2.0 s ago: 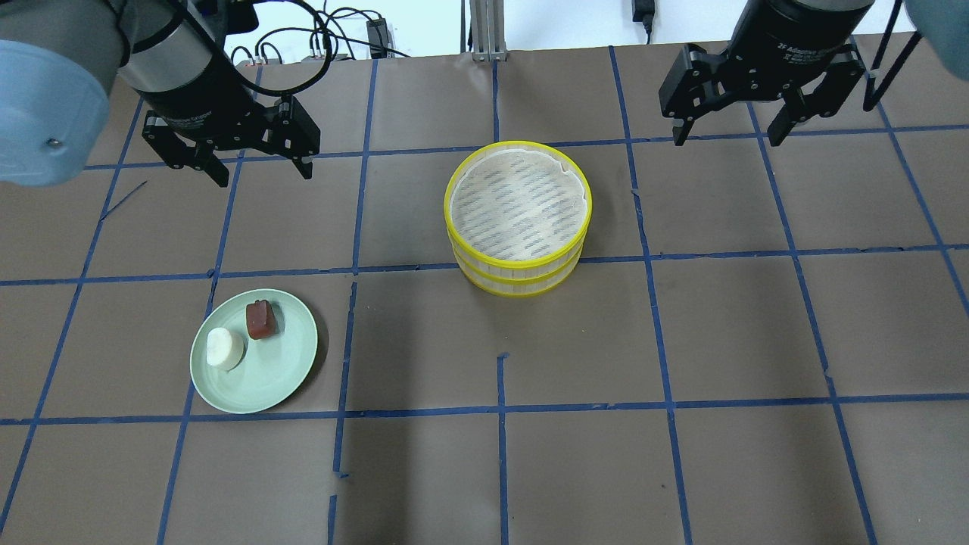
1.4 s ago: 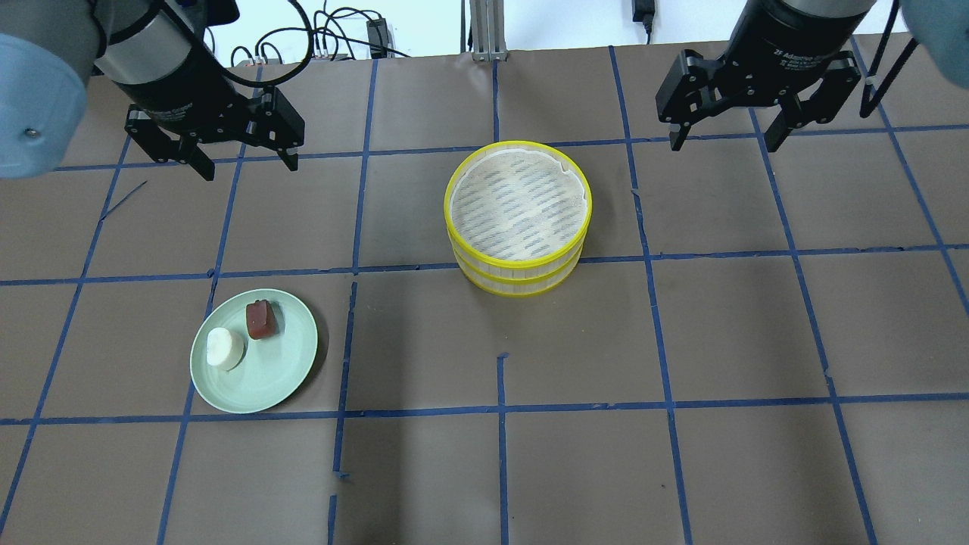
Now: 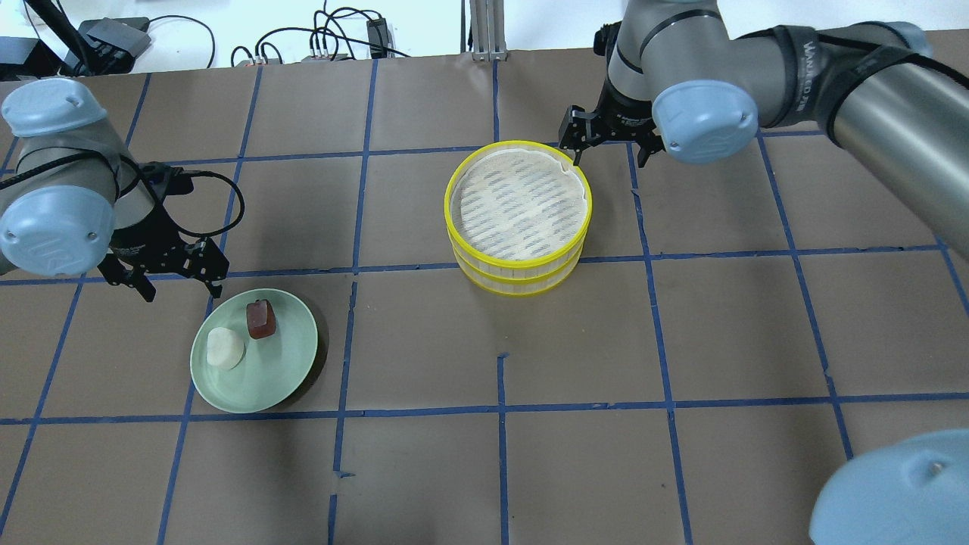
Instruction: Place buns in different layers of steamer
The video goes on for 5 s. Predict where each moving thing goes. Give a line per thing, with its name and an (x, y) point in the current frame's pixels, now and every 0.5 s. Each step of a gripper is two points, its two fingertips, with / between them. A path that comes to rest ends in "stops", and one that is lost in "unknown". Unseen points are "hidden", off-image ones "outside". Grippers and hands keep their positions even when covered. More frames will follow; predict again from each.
yellow steamer layer with white liner: (518, 210) (518, 210) (518, 210) (518, 207) (523, 183) (596, 157) (687, 147) (754, 160) (766, 165) (763, 168) (758, 164)
yellow slatted steamer layer: (516, 230) (516, 230) (516, 230) (516, 228) (511, 212) stops
white bun: (224, 348) (224, 348) (224, 348) (224, 348) (222, 349) (217, 351) (213, 347) (182, 284) (247, 186) (436, 173) (474, 181)
robot's left gripper: (157, 301)/(217, 298) (176, 324)/(230, 321) (184, 338)/(234, 334) (187, 342)/(236, 338) (192, 347)/(236, 343) (204, 347)/(227, 345) (207, 334)/(209, 334) (178, 260)/(181, 260) (320, 158)/(322, 158) (466, 170)/(468, 170) (481, 186)/(500, 184)
robot's right gripper: (575, 162)/(634, 165) (557, 176)/(610, 179) (566, 193)/(595, 194) (582, 191)/(588, 191) (588, 179)/(594, 179) (663, 153)/(669, 153) (787, 139)/(793, 138) (836, 148)/(842, 147) (837, 152)/(843, 152) stops

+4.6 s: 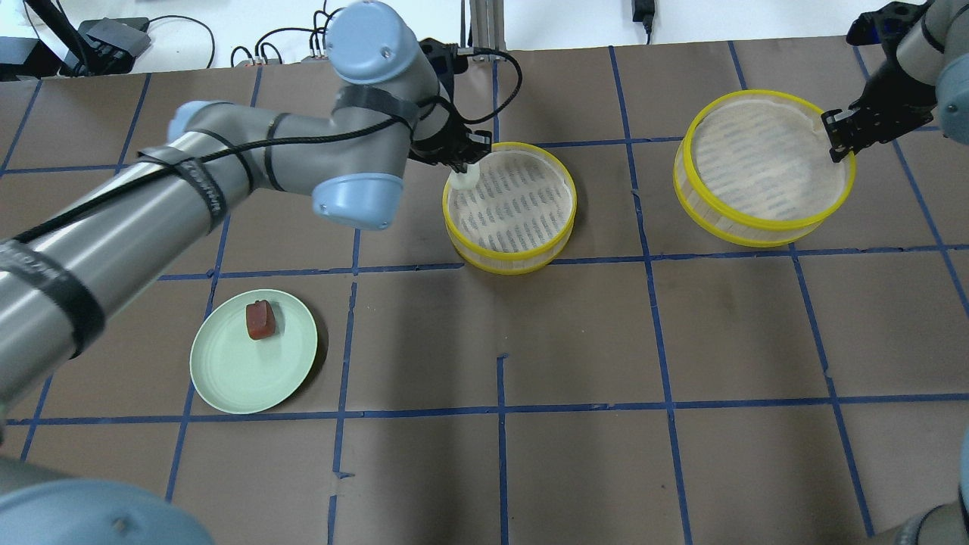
yellow steamer layer with white liner: (763, 168) (757, 163) (751, 159) (662, 147) (547, 153) (525, 158) (512, 174) (509, 182) (510, 188) stops
white bun: (463, 171) (476, 182) (488, 194) (492, 197) (492, 197) hidden hidden hidden hidden hidden hidden
reddish-brown bun: (260, 318) (260, 318) (260, 318) (260, 318) (260, 318) (260, 318) (260, 318) (264, 295) (268, 263) (280, 227) (330, 180)
robot's left gripper: (474, 174)/(476, 174) (477, 184)/(504, 181) (409, 171)/(466, 169) (286, 188)/(346, 184) (205, 265)/(265, 256) (208, 315)/(265, 304) (222, 327)/(275, 314) (236, 331)/(274, 321) (254, 312)/(259, 311) (277, 227)/(282, 226) (328, 182)/(332, 181)
robot's right gripper: (834, 156)/(840, 155) (834, 156)/(840, 155) (831, 152)/(837, 152) (743, 147)/(750, 147) (620, 165)/(625, 167) (588, 179)/(594, 180) (577, 187)/(583, 189) (575, 191)/(580, 193) (576, 198)/(581, 199) (577, 204)/(582, 205) (568, 202)/(594, 207)

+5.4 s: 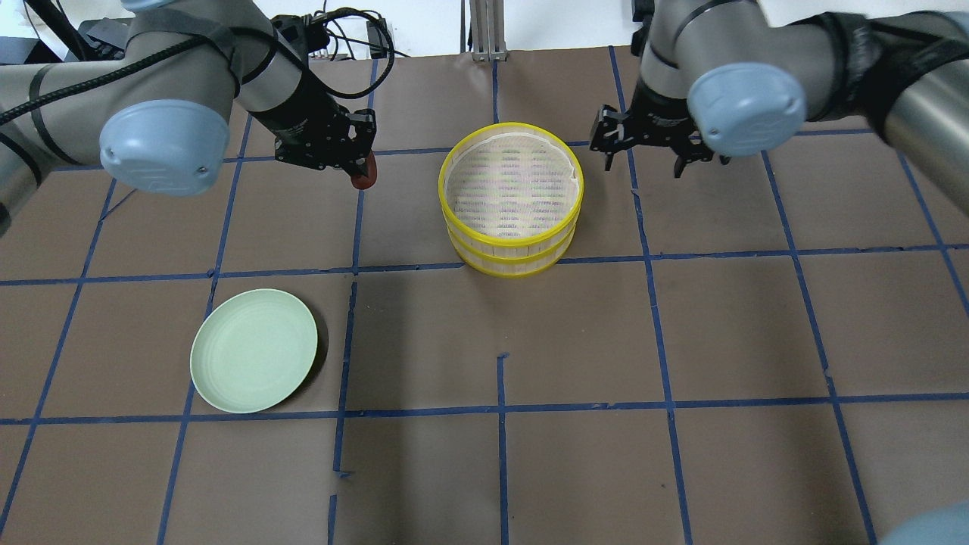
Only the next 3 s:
reddish-brown bun: (363, 170) (412, 176) (497, 192) (525, 209) (538, 216) stops
robot's left gripper: (359, 173)/(363, 172) (446, 167)/(450, 165) (483, 183)/(512, 173) (407, 162)/(465, 154) (240, 179)/(305, 171) (188, 218)/(261, 208) (188, 227)/(261, 219)
robot's right gripper: (609, 166)/(672, 173) (654, 138)/(732, 146) (677, 152)/(765, 156) (680, 146)/(768, 143) (683, 138)/(769, 131) (671, 140)/(756, 135) (670, 140)/(754, 135)

